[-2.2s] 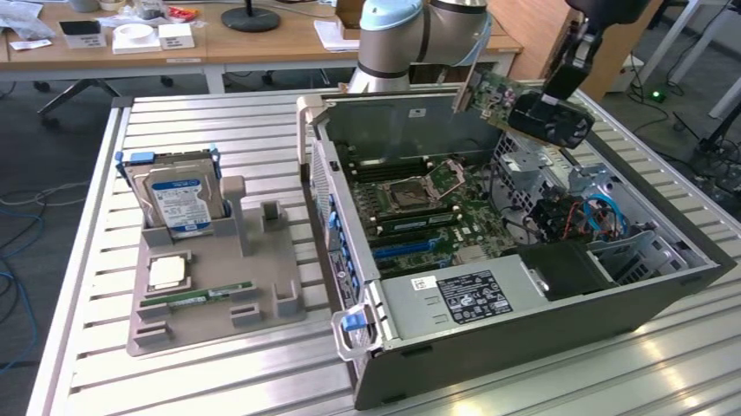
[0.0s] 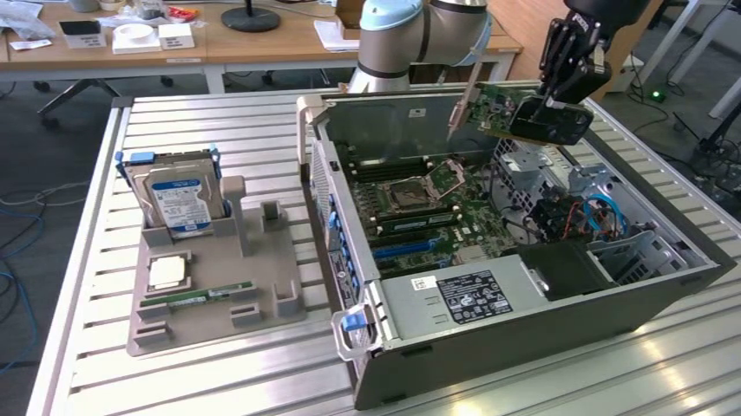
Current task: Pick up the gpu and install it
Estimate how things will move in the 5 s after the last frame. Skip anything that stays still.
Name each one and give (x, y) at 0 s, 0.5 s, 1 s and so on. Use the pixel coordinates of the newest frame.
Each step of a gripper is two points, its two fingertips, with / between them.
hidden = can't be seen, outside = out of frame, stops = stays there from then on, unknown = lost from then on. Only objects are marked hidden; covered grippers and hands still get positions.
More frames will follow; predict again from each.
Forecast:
graphics card with black fan: (523, 114) (523, 114) (523, 114) (523, 115) (522, 116) (521, 118) (519, 120) (518, 124) (517, 125) (513, 127) (506, 128)
gripper: (537, 114)/(540, 122) (537, 114)/(540, 122) (537, 114)/(540, 122) (537, 114)/(540, 122) (537, 115)/(541, 123) (536, 116)/(541, 124) (535, 117)/(541, 125) (534, 121)/(541, 129) (533, 122)/(540, 130) (532, 123)/(539, 131) (526, 124)/(533, 132)

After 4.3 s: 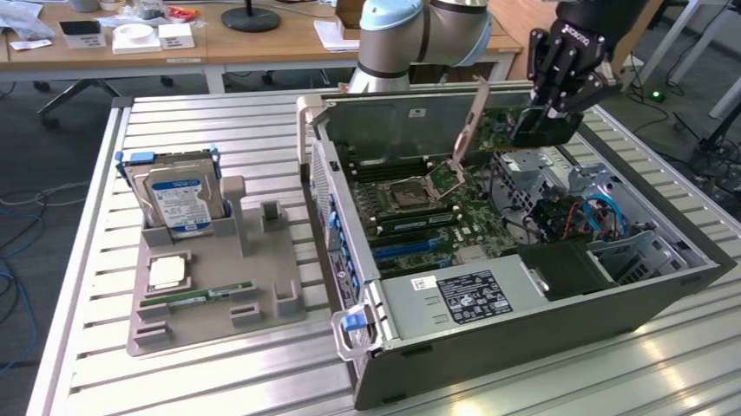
graphics card with black fan: (516, 126) (509, 128) (501, 129) (494, 131) (486, 133) (479, 134) (476, 135) (474, 136) (473, 138) (472, 141) (471, 144)
gripper: (533, 123)/(540, 131) (529, 124)/(536, 132) (521, 124)/(527, 132) (511, 126)/(517, 134) (501, 129)/(507, 137) (494, 130)/(500, 138) (492, 131)/(498, 139) (491, 132)/(497, 140) (491, 132)/(497, 140) (490, 133)/(496, 142) (488, 139)/(494, 147)

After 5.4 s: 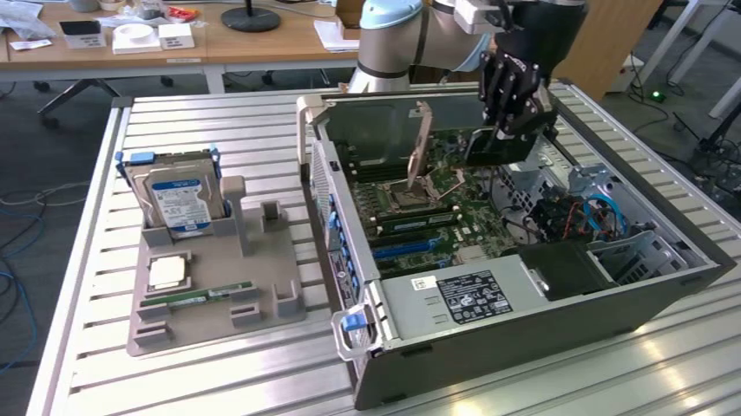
graphics card with black fan: (470, 147) (468, 152) (467, 156) (465, 159) (465, 161) (464, 162) (463, 163) (462, 164) (460, 164) stops
gripper: (486, 143)/(492, 151) (484, 147)/(490, 156) (483, 151)/(488, 160) (481, 155)/(486, 164) (480, 158)/(485, 167) (480, 158)/(485, 167) (479, 159)/(485, 167) (478, 160)/(483, 168) (475, 160)/(481, 169) stops

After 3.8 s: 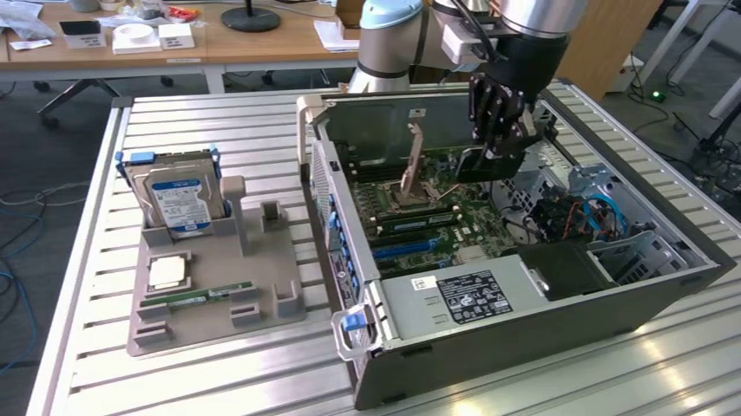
graphics card with black fan: (461, 164) (459, 165) (456, 166) (454, 166) (453, 168) (452, 170) (449, 175) (447, 179) (444, 183) (442, 185) (440, 187)
gripper: (477, 160)/(482, 169) (474, 161)/(479, 169) (471, 161)/(476, 170) (471, 162)/(476, 171) (471, 164)/(476, 173) (468, 167)/(473, 176) (466, 171)/(471, 180) (463, 175)/(468, 183) (460, 178)/(465, 187) stops

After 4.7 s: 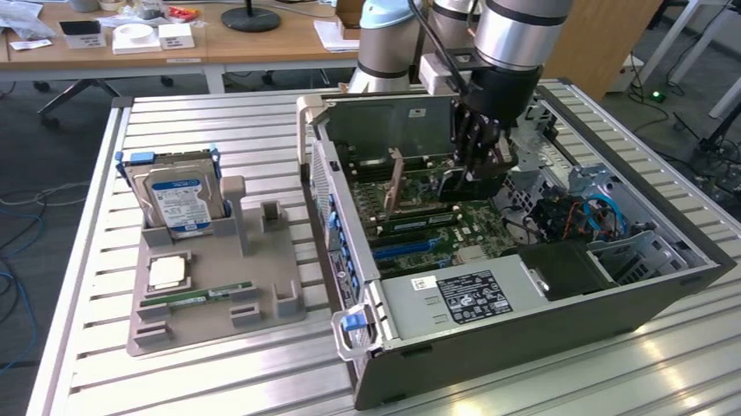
graphics card with black fan: (441, 186) (439, 188) (437, 190) (435, 192) (433, 194) (431, 197) (430, 200) (429, 203) (427, 205) stops
gripper: (459, 181)/(463, 189) (454, 181)/(459, 190) (452, 184)/(456, 193) (452, 186)/(456, 195) (450, 188)/(454, 197) (448, 192)/(452, 201) (446, 195)/(450, 204) (444, 198)/(449, 207) (443, 201)/(447, 210) stops

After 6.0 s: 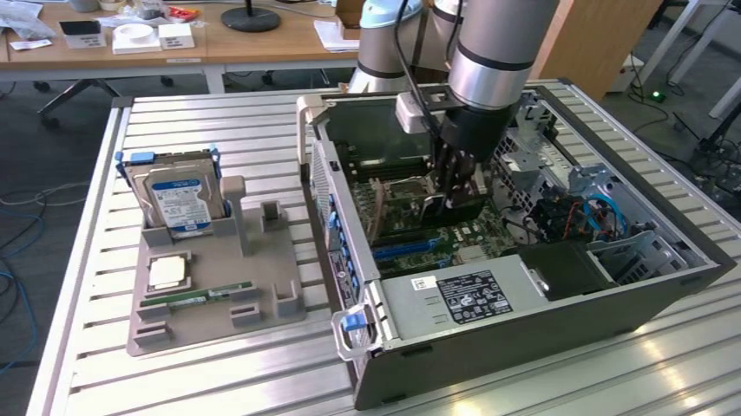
graphics card with black fan: (424, 211) (421, 213) (417, 214) (415, 216) (413, 220) (412, 221) (410, 222) (408, 223) stops
gripper: (440, 205)/(445, 215) (437, 207)/(442, 216) (433, 208)/(437, 217) (431, 210)/(435, 219) (429, 214)/(433, 223) (428, 215)/(432, 224) (426, 216)/(430, 225) (424, 216)/(428, 226) (422, 217)/(426, 226) stops

